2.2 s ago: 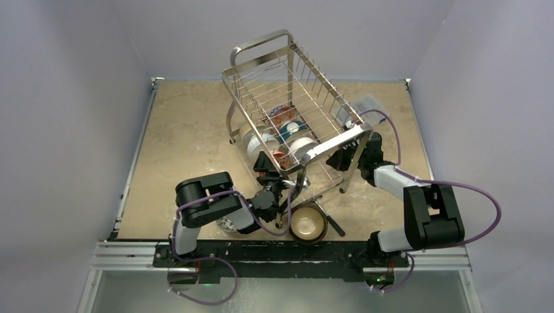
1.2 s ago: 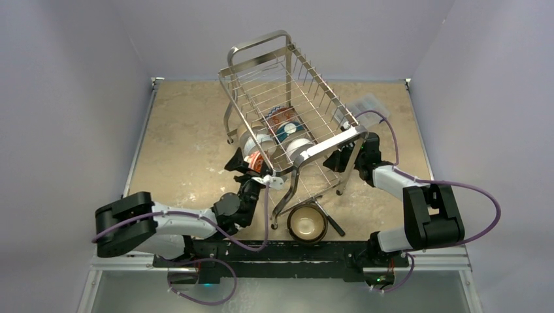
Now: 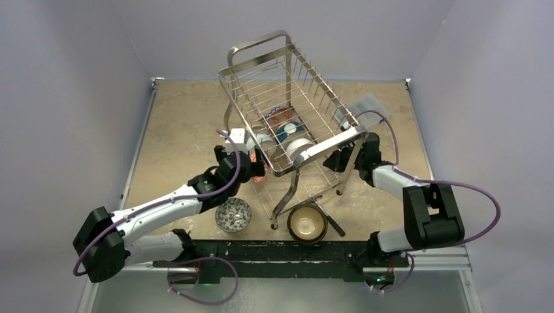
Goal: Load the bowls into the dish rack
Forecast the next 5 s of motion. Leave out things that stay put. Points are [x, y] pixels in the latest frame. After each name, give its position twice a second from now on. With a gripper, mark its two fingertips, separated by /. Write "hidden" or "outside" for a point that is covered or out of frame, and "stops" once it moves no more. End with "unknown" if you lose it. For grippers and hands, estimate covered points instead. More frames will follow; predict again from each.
metal wire dish rack: [290, 128] [290, 128] [290, 128] [289, 128] [289, 128] [288, 125] [287, 121] stops
orange patterned bowl: [258, 169] [258, 169] [264, 167] [269, 165] [268, 165] [267, 162] [266, 157] stops
robot's left gripper: [235, 157]/[261, 158] [243, 161]/[265, 162] [251, 157]/[266, 158] [257, 157]/[269, 160] [235, 161]/[257, 161] [230, 181]/[246, 176] [250, 174]/[254, 172] [249, 162]/[253, 160] [227, 149]/[248, 144] [205, 186]/[227, 172] [211, 221]/[228, 206]
robot's right gripper: [323, 163]/[324, 163] [323, 163]/[324, 163] [323, 163]/[324, 163] [323, 163]/[324, 163] [322, 164]/[323, 163] [322, 164]/[323, 163] [318, 160]/[319, 160] [319, 156]/[320, 156] [313, 156]/[325, 158] stops

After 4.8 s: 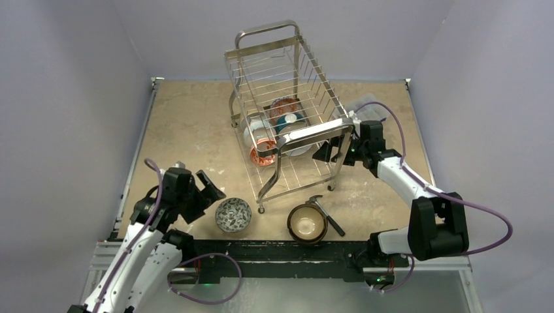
metal wire dish rack: [285, 118] [285, 118] [285, 118] [284, 118] [283, 119] [280, 119] [271, 119] [267, 120] stops
orange patterned bowl: [264, 153] [264, 153] [264, 153] [263, 153] [262, 154] [259, 154] [251, 153] stops
black and white floral bowl with pink outside: [233, 214] [233, 214] [233, 207] [233, 190] [235, 169] [241, 154] [260, 157] [262, 159] [266, 160] [272, 163] [276, 164]
robot's left gripper: [205, 211]/[224, 195] [213, 227]/[229, 214] [221, 217]/[227, 213] [222, 198]/[223, 197] [217, 171]/[218, 171] [230, 154]/[231, 154] [249, 155]/[250, 155] [251, 156]/[252, 156] [254, 156]/[255, 156] [261, 159]/[262, 159] [265, 158]/[266, 158]
robot's right gripper: [313, 156]/[330, 159] [314, 158]/[329, 160] [312, 161]/[327, 163] [314, 164]/[325, 166] [311, 168]/[324, 171] [310, 161]/[324, 163] [296, 169]/[310, 169] [290, 168]/[303, 165] [280, 163]/[284, 154] [278, 161]/[280, 155] [274, 159]/[278, 153]

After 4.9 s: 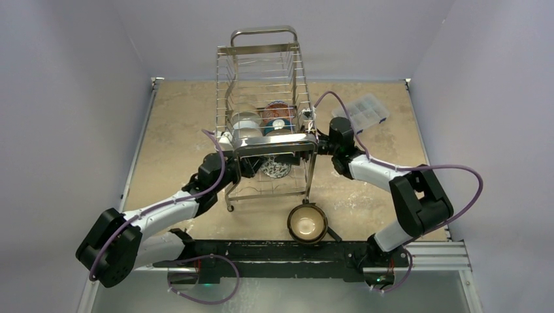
metal wire dish rack: [266, 120] [266, 120] [266, 120] [266, 120] [266, 120] [266, 120] [266, 120] [267, 121] [269, 122] [281, 123] [288, 124]
orange patterned bowl: [249, 153] [249, 153] [249, 153] [249, 153] [249, 153] [249, 153] [249, 153] [250, 154] [250, 156] [260, 158] [266, 159]
black and white floral bowl with pink outside: [276, 163] [279, 165] [284, 161] [287, 159] [287, 157] [284, 161] [283, 164] [283, 167] [286, 169] [299, 168] [307, 166]
robot's left gripper: [265, 158]/[266, 158] [252, 154]/[267, 155] [222, 171]/[244, 164] [217, 183]/[237, 176] [220, 182]/[239, 174] [220, 180]/[239, 173] [219, 180]/[239, 173] [217, 180]/[237, 172] [220, 181]/[239, 174] [233, 183]/[244, 178] [243, 180]/[251, 176]
robot's right gripper: [275, 159]/[278, 154] [277, 162]/[282, 156] [282, 160]/[289, 151] [288, 164]/[295, 151] [289, 163]/[295, 147] [286, 170]/[288, 153] [283, 177]/[284, 160] [285, 172]/[290, 146] [289, 163]/[302, 142] [295, 155]/[311, 139] [311, 144]/[331, 134]

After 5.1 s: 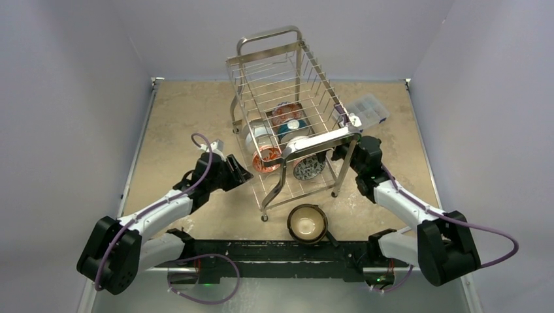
metal wire dish rack: [289, 124] [290, 122] [290, 121] [286, 121] [289, 112] [295, 105] stops
orange patterned bowl: [267, 159] [268, 157] [267, 157] [263, 156] [267, 146] [272, 138] stops
black and white floral bowl with pink outside: [308, 166] [309, 165] [309, 165] [305, 166] [305, 157] [309, 150] stops
robot's left gripper: [243, 179]/[251, 175] [254, 179]/[258, 177] [252, 178]/[256, 176] [246, 177]/[250, 175] [248, 162]/[251, 160] [253, 150]/[257, 148] [227, 166]/[245, 156] [239, 203]/[257, 195] [269, 224]/[289, 220] [285, 223]/[304, 219] [290, 221]/[295, 220]
robot's right gripper: [314, 142]/[335, 133] [313, 141]/[333, 133] [328, 143]/[331, 143] [341, 146]/[341, 146] [338, 145]/[338, 145] [342, 143]/[349, 145] [339, 159]/[350, 164] [337, 163]/[348, 168] stops

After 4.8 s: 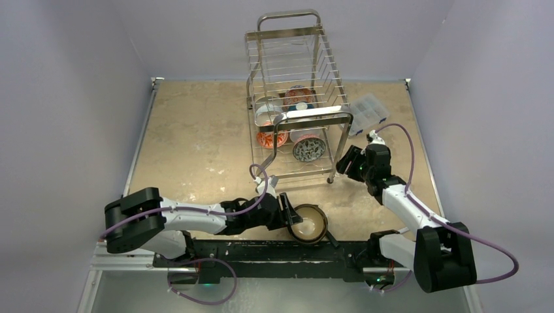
brown bowl with dark rim: [307, 223] [296, 220] [273, 216] [255, 213] [252, 213] [252, 213] [252, 213] [256, 211] [267, 207] [277, 203] [287, 198]
brown bowl with dark rim: [308, 224] [298, 219] [274, 216] [256, 214] [253, 214] [253, 214] [253, 214] [256, 213] [263, 211] stops
robot's left gripper: [290, 222]/[301, 219] [282, 220]/[286, 219] [258, 217]/[261, 216] [235, 216]/[240, 215] [232, 206]/[256, 201] [234, 208]/[256, 203] [234, 206]/[251, 203] [240, 209]/[249, 209] [249, 206]/[250, 206] [254, 198]/[256, 198] [269, 196]/[271, 195]
robot's right gripper: [334, 165]/[346, 169] [335, 165]/[347, 169] [335, 165]/[347, 169] [335, 165]/[348, 169] [339, 158]/[352, 162] [336, 169]/[348, 173] [325, 180]/[336, 183] [324, 179]/[335, 182] [316, 180]/[329, 181] [313, 184]/[323, 183] [311, 193]/[319, 193]

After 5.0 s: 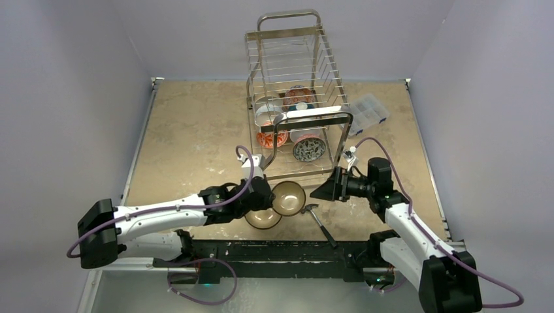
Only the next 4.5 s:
brown bowl with dark rim: [287, 198] [292, 199] [299, 199] [301, 201] [303, 202] [300, 201] [296, 201] [278, 196] [264, 195] [258, 198]
robot's left gripper: [272, 195]/[274, 195] [280, 195]/[281, 195] [283, 191]/[287, 191] [268, 200]/[289, 196] [285, 208]/[303, 204] [294, 207]/[307, 203] [288, 207]/[299, 203] [268, 198]/[280, 192] [251, 204]/[264, 199] [248, 206]/[262, 201]
robot's right gripper: [310, 194]/[318, 195] [300, 199]/[307, 199] [306, 201]/[306, 201] [305, 203]/[306, 203] [306, 203]/[306, 203] [305, 201]/[306, 200] [302, 197]/[308, 196] [307, 184]/[319, 183] [318, 173]/[329, 172] [336, 157]/[336, 157]

